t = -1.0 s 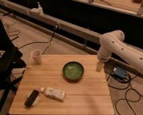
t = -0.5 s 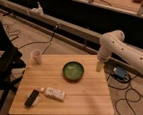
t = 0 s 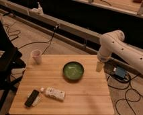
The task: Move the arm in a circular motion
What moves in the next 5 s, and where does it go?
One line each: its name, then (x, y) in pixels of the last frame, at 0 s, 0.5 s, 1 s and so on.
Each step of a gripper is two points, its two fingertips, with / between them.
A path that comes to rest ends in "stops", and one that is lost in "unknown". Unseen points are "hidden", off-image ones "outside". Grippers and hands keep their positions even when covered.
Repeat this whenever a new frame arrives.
robot's right gripper: (98, 72)/(100, 59) (98, 72)/(99, 60) (98, 68)/(99, 63) (95, 59)/(95, 59) (82, 56)/(82, 55) (74, 62)/(74, 62) (92, 68)/(91, 67) (101, 60)/(101, 60) (85, 57)/(85, 56) (81, 66)/(81, 66) (96, 71)/(96, 70)

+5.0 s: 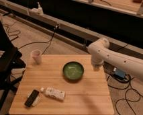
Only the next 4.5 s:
robot's right gripper: (96, 71)/(96, 70) (97, 60)/(97, 60) (78, 61)/(78, 60) (81, 71)/(81, 70) (101, 71)/(101, 70) (90, 62)/(90, 61) (76, 67)/(76, 66) (86, 76)/(86, 75) (99, 70)/(99, 69) (79, 64)/(79, 63)

